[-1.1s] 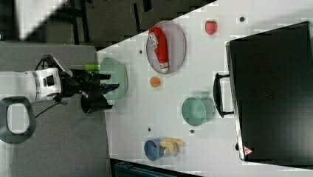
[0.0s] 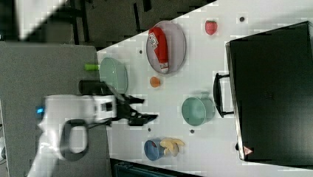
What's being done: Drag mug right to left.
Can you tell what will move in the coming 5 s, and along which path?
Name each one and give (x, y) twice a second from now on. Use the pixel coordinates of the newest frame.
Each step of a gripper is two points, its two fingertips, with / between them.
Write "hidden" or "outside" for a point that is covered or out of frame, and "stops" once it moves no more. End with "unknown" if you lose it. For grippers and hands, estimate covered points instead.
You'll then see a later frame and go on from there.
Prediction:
green mug: (198, 111) (198, 111) (198, 111) (198, 111) (189, 109) (180, 108) (172, 108) (163, 108) (155, 108) (148, 108) (142, 108)
black robot gripper: (145, 101)/(158, 116) (168, 107)/(176, 113) (184, 111)/(188, 111) (190, 112)/(191, 112) (181, 111)/(183, 112) (172, 110)/(174, 111) (163, 109)/(165, 110) (155, 108)/(156, 109) (147, 108)/(149, 108) (140, 107)/(142, 107) (134, 108)/(137, 109)

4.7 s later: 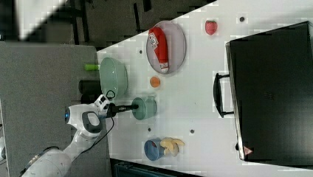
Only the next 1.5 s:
black robot gripper: (137, 107)/(138, 107) (130, 109)/(135, 109) (111, 104)/(117, 103) (91, 98)/(98, 97)

